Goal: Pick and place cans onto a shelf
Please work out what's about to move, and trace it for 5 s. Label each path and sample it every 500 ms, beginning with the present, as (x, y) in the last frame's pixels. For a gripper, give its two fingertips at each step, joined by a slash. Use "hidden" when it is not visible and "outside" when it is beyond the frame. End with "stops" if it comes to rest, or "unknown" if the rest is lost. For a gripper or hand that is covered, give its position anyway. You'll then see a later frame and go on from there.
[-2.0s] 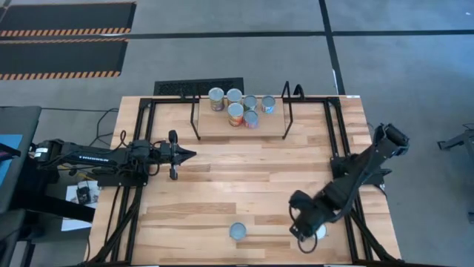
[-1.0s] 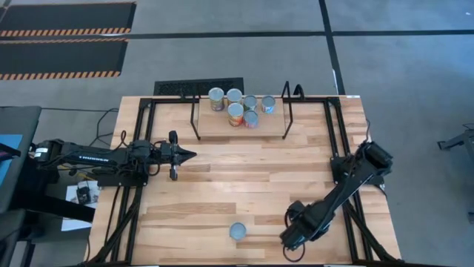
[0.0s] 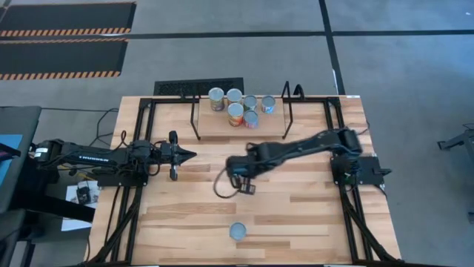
robot's left gripper: (197, 154)/(197, 154) (197, 154)/(197, 154) (197, 154)/(197, 154) (197, 154)/(197, 154) (197, 154)/(197, 154) (197, 155)/(197, 155) (197, 158)/(197, 158) (198, 157)/(198, 157) (214, 162)/(214, 162) (224, 166)/(223, 169) (226, 162)/(226, 167)
robot's right gripper: (245, 171)/(245, 171) (229, 166)/(229, 166) (230, 167)/(230, 166) (233, 167)/(233, 167) (233, 168)/(233, 167) (228, 166)/(227, 161) (233, 168)/(232, 167) (237, 163)/(237, 163) (251, 157)/(251, 157) (258, 156)/(258, 156) (258, 156)/(258, 156)

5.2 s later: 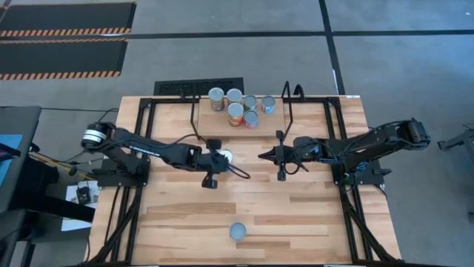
tall can with pale lid: (225, 159) hidden hidden hidden hidden hidden hidden (216, 115) stops
robot's left gripper: (225, 164)/(225, 164) (219, 130)/(219, 130) (219, 117)/(219, 117) (220, 114)/(220, 114) (220, 113)/(221, 116) (220, 113)/(222, 116) (229, 137)/(231, 141) (223, 165)/(223, 165) (224, 214)/(224, 214) (230, 236)/(227, 240) (236, 232)/(232, 237)
robot's right gripper: (258, 157)/(258, 156) (258, 157)/(258, 156) (258, 156)/(258, 156) (258, 156)/(258, 156) (258, 156)/(258, 156) (258, 156)/(258, 156) (258, 156)/(258, 156) (258, 156)/(258, 155) (256, 158)/(256, 158) (258, 169)/(258, 168) (257, 162)/(257, 162)

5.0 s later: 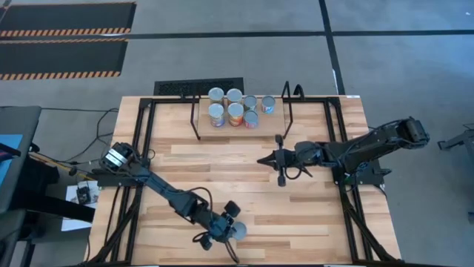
short can with grey lid: (238, 231) (240, 207) (247, 174) (244, 169) stops
robot's left gripper: (236, 232)/(232, 237) (232, 226)/(232, 226) (245, 182)/(245, 183) (244, 174)/(244, 174) (244, 174)/(244, 176) (243, 174)/(243, 178) (242, 174)/(242, 178) (244, 183)/(243, 187) (217, 181)/(217, 182) (195, 171)/(195, 171) (191, 166)/(191, 166)
robot's right gripper: (257, 162)/(257, 162) (257, 163)/(257, 162) (257, 163)/(257, 162) (256, 163)/(256, 162) (256, 163)/(256, 162) (257, 164)/(257, 163) (257, 166)/(257, 164) (257, 169)/(257, 167) (256, 165)/(256, 161) (251, 172)/(251, 171) (242, 184)/(241, 178)

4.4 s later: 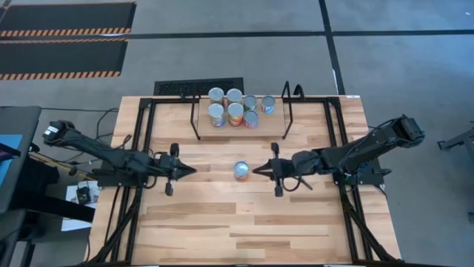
short can with grey lid: (241, 171) (241, 171) (242, 170) (243, 168) hidden hidden hidden hidden hidden (268, 116) (268, 116)
robot's left gripper: (198, 172)/(198, 172) (191, 166)/(191, 166) (191, 165)/(191, 165) (191, 165)/(191, 165) (191, 165)/(191, 165) (191, 165)/(191, 165) (191, 164)/(191, 164) (192, 162)/(192, 162) (187, 158)/(187, 158) (185, 151)/(185, 151) (184, 149)/(184, 149)
robot's right gripper: (254, 170)/(253, 168) (243, 185)/(243, 180) (243, 177)/(242, 170) (248, 171)/(247, 170) (264, 130)/(264, 129) (264, 122)/(264, 121) (263, 121)/(264, 118) (258, 113)/(260, 110) (260, 129)/(260, 128) (277, 136)/(277, 136) (293, 138)/(293, 138)

